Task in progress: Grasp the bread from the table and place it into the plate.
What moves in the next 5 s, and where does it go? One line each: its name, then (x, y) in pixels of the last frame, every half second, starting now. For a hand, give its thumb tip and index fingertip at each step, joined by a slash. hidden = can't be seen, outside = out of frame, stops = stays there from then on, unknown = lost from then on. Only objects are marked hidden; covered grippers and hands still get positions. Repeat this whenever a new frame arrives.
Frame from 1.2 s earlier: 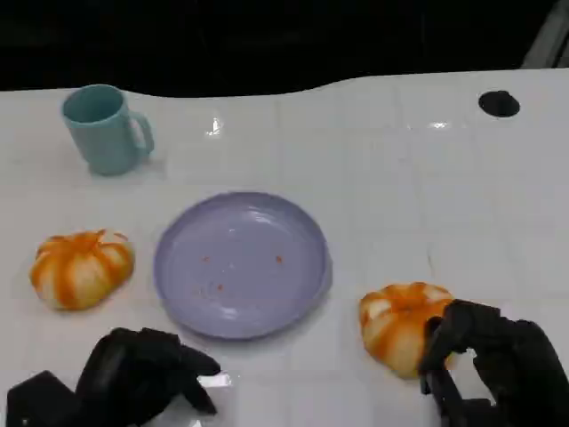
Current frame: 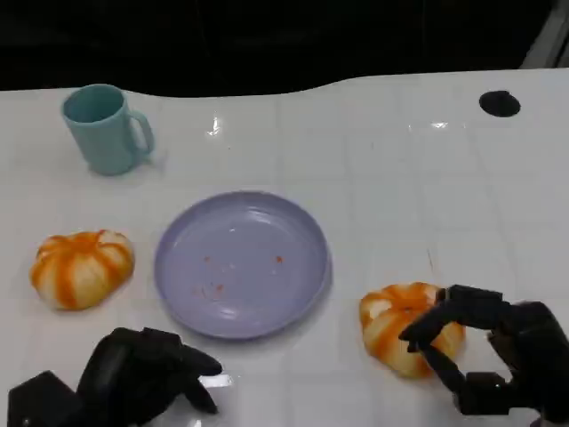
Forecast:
orange striped bread roll: (412, 330) (412, 330) (412, 330) (412, 330) (408, 325) (399, 313) (372, 270) (312, 236) (273, 234) (233, 256) (217, 278)
left robot hand: (216, 412)/(221, 369) (218, 412)/(222, 369) (218, 412)/(223, 369) (221, 411)/(226, 369) (222, 411)/(228, 370) (223, 412)/(229, 370) (224, 412)/(229, 370) stops
right robot hand: (420, 345)/(399, 336) (429, 367)/(382, 286) (433, 386)/(368, 284) (433, 380)/(369, 291) (421, 365)/(375, 298) (405, 345)/(377, 298) (377, 310)/(356, 256) (322, 277)/(299, 220) (282, 272)/(256, 218) (259, 275)/(229, 206) (268, 284)/(238, 198)

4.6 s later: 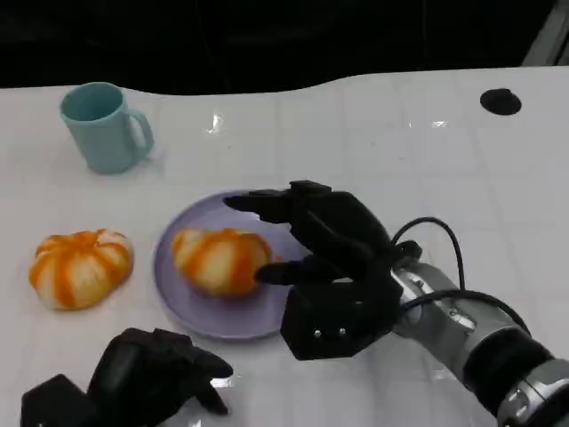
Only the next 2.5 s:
orange striped bread roll: (222, 262) (215, 282) stops
right robot hand: (254, 276)/(223, 201) (272, 286)/(242, 197) (325, 299)/(299, 249) (381, 325)/(360, 309) (423, 363)/(405, 364) (429, 378)/(411, 381)

